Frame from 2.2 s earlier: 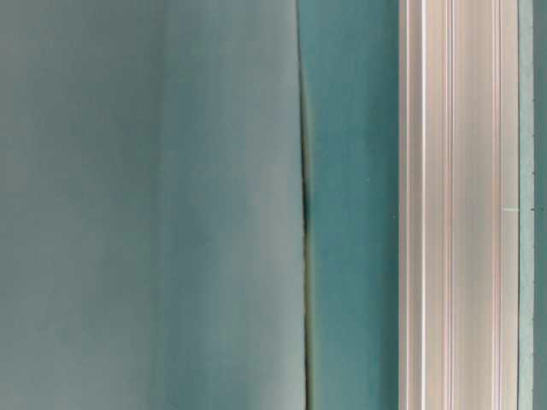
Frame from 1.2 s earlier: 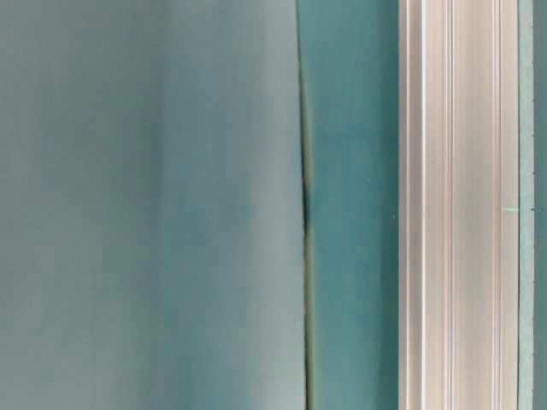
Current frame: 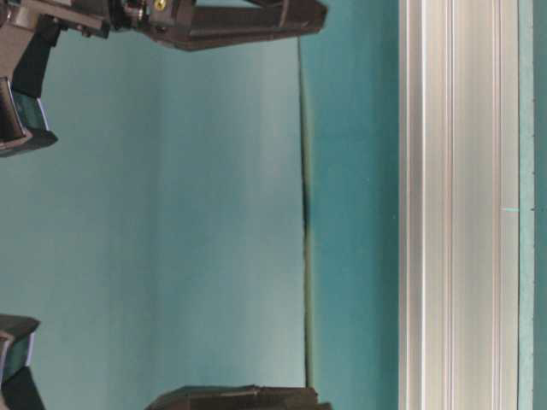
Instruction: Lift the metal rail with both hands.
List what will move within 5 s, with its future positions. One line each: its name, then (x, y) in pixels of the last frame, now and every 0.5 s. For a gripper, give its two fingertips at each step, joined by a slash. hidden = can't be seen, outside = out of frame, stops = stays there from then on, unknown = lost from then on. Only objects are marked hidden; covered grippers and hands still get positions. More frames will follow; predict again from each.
silver metal rail: (459, 208) (459, 208) (459, 208) (459, 208) (459, 208) (459, 208) (444, 206) (388, 208) (310, 211) (229, 213) (119, 212)
left gripper: (333, 408)/(316, 396) (385, 408)/(349, 399) (435, 408)/(391, 388) (473, 407)/(421, 381) (504, 401)/(444, 376) (517, 399)/(470, 382) (496, 399)/(451, 382) (427, 406)/(389, 392) (352, 408)/(323, 400) (272, 408)/(249, 405) (184, 408)/(167, 408)
right gripper: (327, 11)/(320, 23) (395, 0)/(355, 29) (439, 6)/(395, 36) (474, 10)/(424, 40) (504, 14)/(445, 43) (510, 19)/(466, 37) (498, 16)/(455, 34) (444, 16)/(406, 34) (360, 15)/(331, 34) (272, 10)/(252, 30) (158, 2)/(146, 22)

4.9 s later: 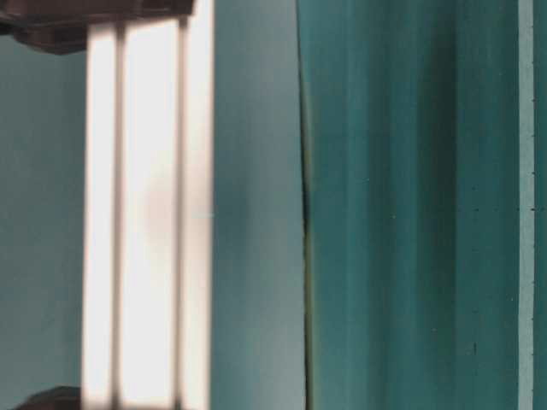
silver metal rail: (149, 212) (9, 214) hidden hidden hidden (66, 208) (227, 201) (327, 211) (395, 214) (431, 205) (454, 208)
left gripper: (184, 408)/(167, 408) outside outside outside outside (111, 400)/(103, 389) (269, 379)/(247, 369) (375, 385)/(343, 374) (450, 385)/(410, 371) (482, 376)/(440, 363) (503, 386)/(458, 371)
right gripper: (192, 3)/(178, 24) (32, 0)/(30, 17) outside outside outside (99, 5)/(92, 20) (255, 4)/(234, 22) (360, 29)/(330, 43) (424, 40)/(387, 54) (466, 25)/(426, 41) (500, 24)/(455, 40)

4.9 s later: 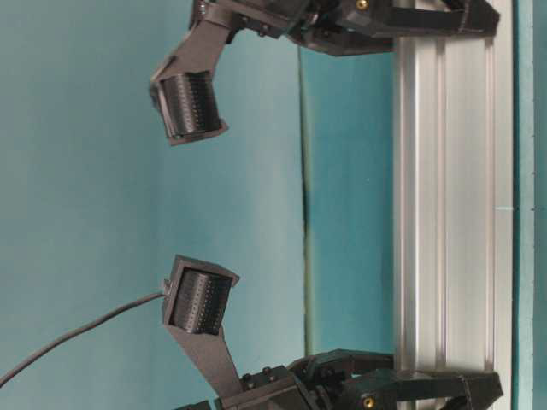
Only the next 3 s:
left gripper: (502, 385)/(456, 370) (508, 390)/(462, 374) (510, 391)/(464, 376) (512, 391)/(462, 374) (525, 395)/(462, 368) (392, 393)/(351, 365) (240, 397)/(228, 386)
right gripper: (498, 24)/(454, 40) (505, 26)/(460, 41) (507, 28)/(461, 43) (505, 26)/(457, 42) (502, 16)/(446, 40) (352, 35)/(320, 58) (182, 73)/(168, 80)

